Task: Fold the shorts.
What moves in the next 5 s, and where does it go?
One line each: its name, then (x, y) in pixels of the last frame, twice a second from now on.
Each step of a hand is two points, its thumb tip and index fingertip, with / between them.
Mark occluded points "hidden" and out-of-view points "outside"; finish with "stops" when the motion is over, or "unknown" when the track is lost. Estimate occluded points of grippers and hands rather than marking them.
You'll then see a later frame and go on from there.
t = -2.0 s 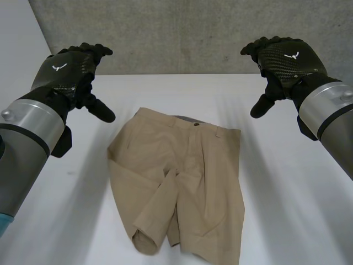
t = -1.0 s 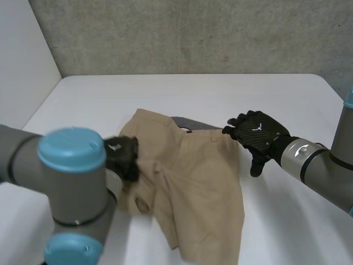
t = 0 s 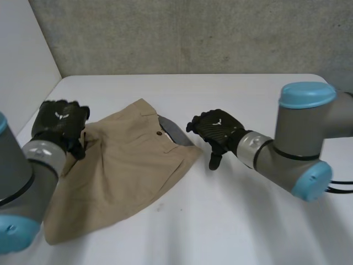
khaki shorts: (116, 168) (116, 168) (120, 169) (125, 164) (130, 157) (160, 171) (185, 151) (188, 43) (197, 133) (192, 169) (185, 187)
left black robot hand: (81, 156)/(87, 113) (81, 226)/(88, 185) (82, 240)/(88, 206) (79, 216)/(85, 192) (76, 189)/(81, 174) (93, 166)/(98, 154) (107, 147)/(112, 138) outside (112, 167)/(121, 152) (92, 214)/(108, 195) (90, 211)/(115, 176)
right black robot hand: (213, 167)/(188, 130) (197, 161)/(182, 141) (205, 150)/(197, 138) (209, 143)/(200, 131) (212, 135)/(204, 122) (248, 145)/(238, 133) (277, 152)/(266, 141) outside (269, 164)/(257, 151) (288, 209)/(263, 188) (284, 215)/(255, 185)

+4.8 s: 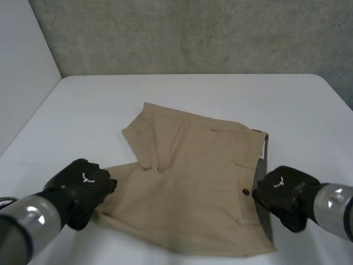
khaki shorts: (189, 185) (179, 189) (179, 189) (179, 189) (177, 190) (176, 190) (176, 190) (177, 189) (180, 184) (183, 179) (184, 176)
left black robot hand: (88, 220)/(108, 198) (92, 197)/(127, 144) (138, 147)/(160, 119) (136, 146)/(148, 132) (118, 159)/(130, 145) (107, 177)/(120, 159) (103, 196)/(115, 173) (99, 213)/(111, 186) (96, 224)/(109, 196) (94, 235)/(106, 206) (96, 241)/(106, 220)
right black robot hand: (294, 228)/(256, 197) (269, 196)/(252, 166) (266, 206)/(249, 176) (267, 208)/(249, 177) (265, 210)/(247, 180) (263, 222)/(245, 191) (262, 240)/(243, 209) (260, 251)/(241, 220) (259, 231)/(243, 205) (257, 212)/(244, 189) (256, 200)/(245, 179)

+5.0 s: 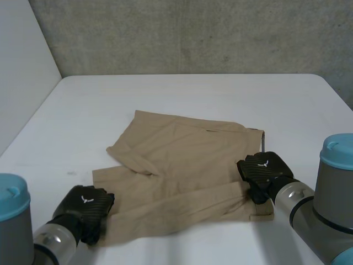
khaki shorts: (184, 176) (185, 153) (191, 143) (193, 141) (193, 141) (193, 142) (191, 142) (189, 142) (192, 142) (217, 147) (203, 151)
left black robot hand: (96, 241)/(106, 220) (128, 134)/(135, 119) (146, 112)/(163, 80) (132, 121)/(148, 78) (122, 144)/(134, 105) (116, 153)/(124, 132) (108, 150)/(116, 126) (104, 152)/(115, 116) (107, 158)/(116, 120) (104, 158)/(113, 119) (103, 158)/(113, 117)
right black robot hand: (256, 200)/(245, 179) (253, 146)/(245, 130) (252, 121)/(248, 96) (261, 145)/(255, 110) (262, 166)/(256, 134) (263, 170)/(258, 147) (268, 169)/(264, 149) (265, 172)/(261, 150) (263, 176)/(256, 152) (307, 156)/(300, 140) (204, 177)/(181, 158)

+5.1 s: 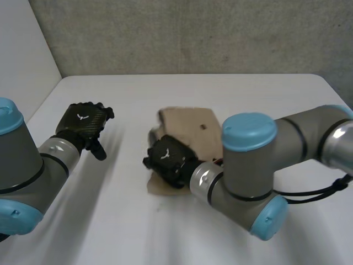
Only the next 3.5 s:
khaki shorts: (196, 150) (197, 146) (196, 155) (195, 155) (192, 155) (189, 156) (190, 157) (186, 161)
left black robot hand: (103, 157)/(113, 116) (152, 119)/(164, 71) (179, 130)/(192, 87) (181, 150)/(196, 114) (168, 158)/(183, 120) (154, 166)/(170, 126) (171, 161)/(183, 124) (158, 176)/(164, 139)
right black robot hand: (174, 184)/(147, 164) (218, 132)/(205, 81) (229, 150)/(215, 103) (237, 148)/(225, 101) (225, 155)/(212, 111) (213, 161)/(200, 121) (215, 167)/(201, 129) (220, 169)/(210, 131)

